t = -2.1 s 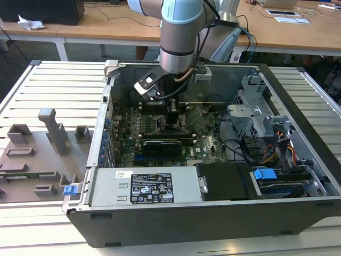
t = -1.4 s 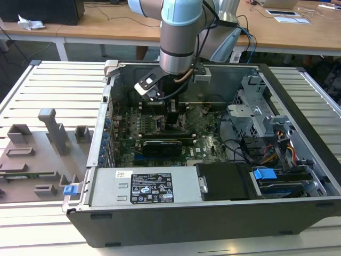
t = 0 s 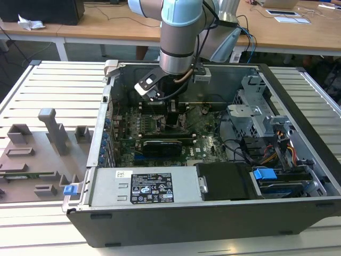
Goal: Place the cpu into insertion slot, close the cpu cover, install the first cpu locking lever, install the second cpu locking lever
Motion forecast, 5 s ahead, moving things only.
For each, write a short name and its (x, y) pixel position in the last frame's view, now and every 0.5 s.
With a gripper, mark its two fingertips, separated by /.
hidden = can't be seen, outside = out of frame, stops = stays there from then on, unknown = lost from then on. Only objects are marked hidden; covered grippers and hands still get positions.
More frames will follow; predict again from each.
gripper: (169, 130)/(168, 118) (169, 129)/(168, 117) (169, 129)/(168, 118) (169, 130)/(168, 118) (169, 131)/(168, 119) (169, 129)/(168, 117) (170, 128)/(168, 116) (169, 125)/(169, 120) (169, 124)/(168, 124) (170, 125)/(170, 125) (173, 124)/(173, 124)

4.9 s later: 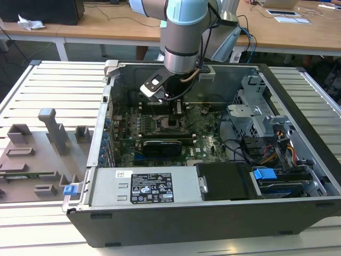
gripper: (173, 125)/(173, 124) (173, 120)/(173, 120) (173, 116)/(173, 116) (174, 114)/(174, 114) (174, 113)/(174, 113) (174, 111)/(174, 111) (174, 110)/(174, 110) (174, 107)/(174, 107) (175, 104)/(175, 104) (175, 100)/(175, 100) (175, 100)/(175, 100)

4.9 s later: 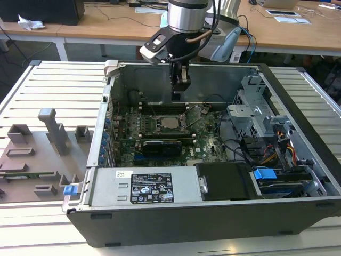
gripper: (175, 100)/(175, 100) (175, 100)/(175, 100) (175, 100)/(175, 100) (178, 100)/(178, 100) (184, 100)/(184, 100) (189, 100)/(189, 100) (195, 100)/(195, 100) (200, 100)/(200, 100) (204, 100)/(204, 100) (208, 100)/(208, 100) (210, 100)/(209, 100)

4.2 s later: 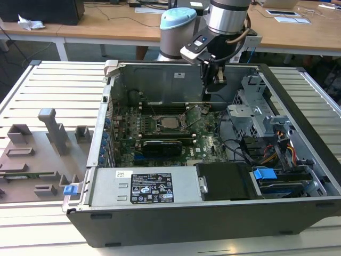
gripper: (205, 100)/(205, 100) (209, 100)/(209, 100) (210, 100)/(210, 100) (211, 100)/(211, 100) (213, 101)/(213, 100) (213, 103)/(213, 103) (212, 104)/(212, 104) (212, 105)/(212, 105) (212, 106)/(212, 106) stops

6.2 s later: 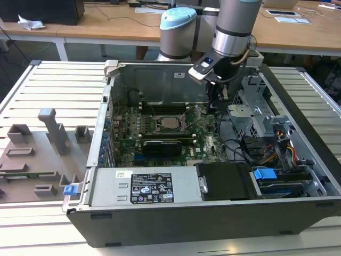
metal CPU socket cover: (192, 117) (192, 117) (192, 117) (192, 117) (192, 117) (190, 116) (187, 116) (185, 116) (183, 116) (177, 118) (170, 122)
gripper: (210, 113)/(210, 113) (210, 114)/(210, 114) (209, 116)/(209, 116) (209, 118)/(209, 117) (205, 118)/(205, 118) (200, 118)/(200, 118) (196, 118)/(196, 118) (193, 118)/(193, 118) (190, 118)/(190, 118) (188, 118)/(188, 118) (186, 118)/(186, 118)

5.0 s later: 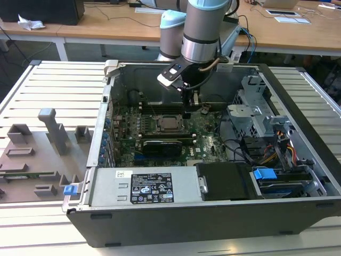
gripper: (186, 118)/(186, 118) (184, 118)/(184, 118) (181, 118)/(181, 118) (179, 118)/(179, 118) (176, 118)/(176, 118) (175, 118)/(175, 118) (172, 118)/(172, 118) (169, 118)/(169, 118) (166, 119)/(166, 119) (162, 122)/(162, 122) (159, 123)/(159, 123)

